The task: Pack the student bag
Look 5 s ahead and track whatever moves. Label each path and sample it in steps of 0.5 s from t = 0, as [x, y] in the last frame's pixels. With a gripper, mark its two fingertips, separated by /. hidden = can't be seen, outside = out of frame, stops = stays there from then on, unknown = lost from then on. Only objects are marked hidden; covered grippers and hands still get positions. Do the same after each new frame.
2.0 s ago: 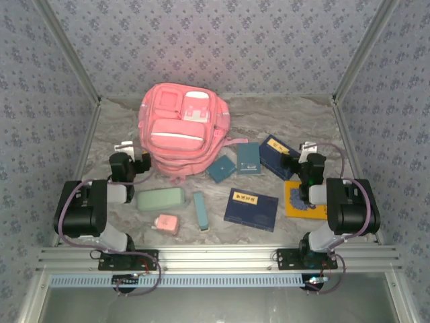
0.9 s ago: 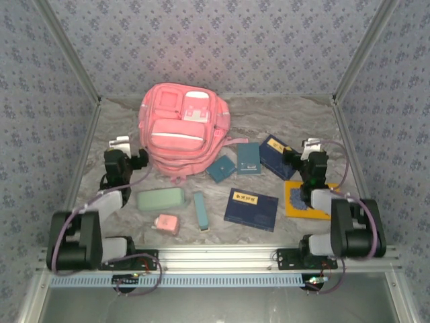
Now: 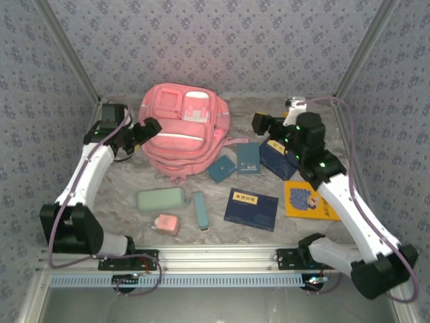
robot's left gripper: [141, 143]/[158, 129] [150, 141]/[161, 127] [148, 140]/[159, 129] [152, 145]/[161, 135] [155, 146]/[163, 137] [163, 139]/[163, 139] [163, 130]/[163, 130] [160, 128]/[160, 128] [158, 121]/[158, 121] [158, 125]/[158, 125] [158, 125]/[158, 125]
robot's right gripper: [257, 114]/[282, 115] [231, 132]/[247, 133] [224, 130]/[239, 130] [224, 133]/[238, 133] [224, 134]/[237, 133] [220, 132]/[232, 131] [224, 125]/[233, 120] [227, 132]/[232, 124] [233, 141]/[237, 132] [229, 139]/[233, 131] [228, 136]/[229, 132]

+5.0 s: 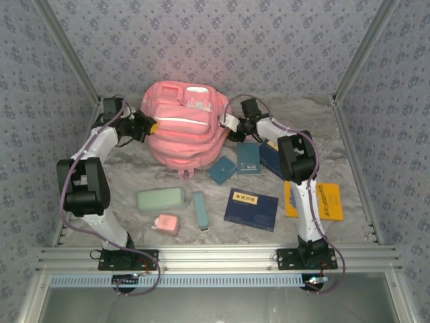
pink backpack: [185, 124] [185, 124] [190, 127] [191, 128] [193, 129] [194, 130] [195, 131] [196, 131] [201, 129] stops
small teal wallet: [222, 170] [222, 170] [222, 170] [223, 171] [223, 172] [224, 174] [223, 177] [222, 181] stops
robot's left gripper: [157, 125]/[157, 125] [157, 124]/[157, 124] [158, 127]/[158, 127] [158, 126]/[158, 126] [159, 126]/[159, 126] [159, 127]/[159, 127] [158, 128]/[158, 128] [159, 123]/[159, 123] [163, 121]/[163, 120] [177, 129]/[185, 122] [213, 173]/[223, 168]
robot's right gripper: [228, 136]/[229, 132] [230, 136]/[231, 136] [229, 145]/[229, 145] [225, 155]/[225, 155] [225, 161]/[227, 157] [228, 158]/[228, 157] [220, 160]/[220, 160] [212, 167]/[214, 164] [202, 152]/[205, 148] [240, 128]/[242, 128] [259, 137]/[260, 138]

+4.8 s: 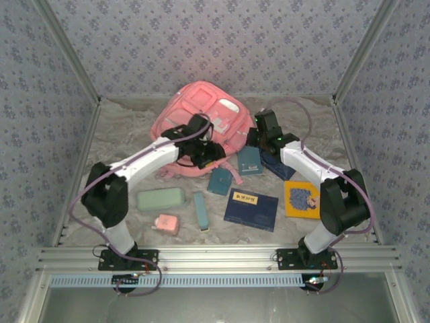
robot's left gripper: [212, 163]/[222, 157] [215, 168]/[223, 164] [212, 168]/[219, 164] [213, 165]/[213, 165] [208, 164]/[208, 164] [193, 170]/[193, 170] [171, 158]/[171, 158] [169, 160]/[169, 160] [169, 156]/[169, 156] [161, 145]/[163, 144] [151, 158]/[151, 158]
robot's right gripper: [254, 135]/[254, 135] [262, 140]/[263, 140] [263, 140]/[264, 140] [259, 139]/[260, 139] [244, 139]/[248, 140] [214, 129]/[223, 130] [189, 133]/[198, 130] [186, 141]/[191, 140] [185, 142]/[186, 142] [179, 135]/[179, 135] [179, 136]/[179, 136]

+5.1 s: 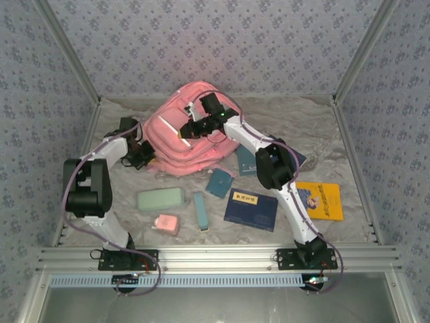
pink backpack: [194, 129] [195, 129] [195, 129] [189, 124] [187, 124] [188, 123] [189, 122] [188, 121] [189, 122] [190, 125] [192, 129]
teal notebook: [249, 159] [249, 159] [249, 159] [249, 160] [249, 160] [249, 160] [249, 160] [249, 160] [251, 161] [252, 164] [254, 168]
robot's left gripper: [153, 160]/[153, 160] [156, 159]/[156, 159] [155, 156]/[155, 156] [160, 144]/[164, 143] [170, 153]/[176, 151] [175, 157]/[182, 155] [179, 156]/[187, 155] [176, 155]/[176, 155] [169, 154]/[169, 154] [160, 151]/[160, 151] [151, 148]/[151, 148]
robot's right gripper: [179, 137]/[179, 137] [173, 145]/[176, 145] [176, 140]/[176, 140] [174, 112]/[174, 112] [175, 106]/[175, 106] [176, 102]/[176, 102] [178, 99]/[178, 100] [177, 99]/[177, 99] [180, 102]/[180, 102] [182, 104]/[182, 104] [182, 110]/[182, 110]

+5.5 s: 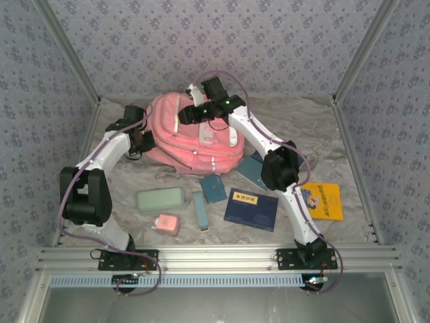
pink backpack: [194, 133] [194, 134] [194, 135] [196, 125] [202, 124] stops
robot's left gripper: [146, 147]/[146, 147] [154, 146]/[154, 146] [153, 148]/[153, 148] [145, 150]/[148, 149] [149, 153]/[151, 151] [151, 155]/[151, 155] [153, 154]/[153, 154] [154, 154]/[154, 154] [155, 154]/[155, 154] [156, 154]/[156, 154] [152, 148]/[154, 146]
robot's right gripper: [179, 119]/[185, 118] [197, 121]/[206, 121] [204, 159]/[213, 159] [221, 142]/[228, 142] [196, 119]/[204, 119] [178, 129]/[185, 130] [178, 130]/[182, 130] [179, 133]/[183, 132] [179, 131]/[181, 130] [178, 135]/[178, 135] [184, 117]/[184, 117]

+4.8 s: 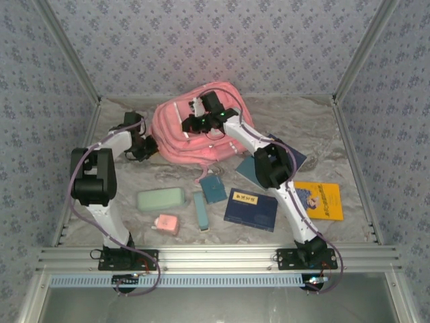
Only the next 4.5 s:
pink backpack: [202, 124] [202, 120] [205, 118] [206, 115] [206, 114] [206, 118] [206, 123] [208, 127] stops
robot's left gripper: [155, 154]/[156, 153] [153, 137]/[157, 135] [161, 139]/[171, 139] [161, 133]/[170, 134] [165, 128]/[166, 128] [159, 132]/[159, 132] [157, 129]/[157, 129] [161, 141]/[161, 141] [170, 148]/[170, 148] [180, 156]/[180, 156]
robot's right gripper: [182, 129]/[182, 129] [190, 105]/[190, 105] [194, 95]/[194, 95] [195, 91]/[195, 91] [195, 91]/[195, 91] [195, 100]/[195, 100] [195, 104]/[195, 104] [213, 102]/[217, 102] [229, 165]/[231, 165] [238, 156]/[241, 156]

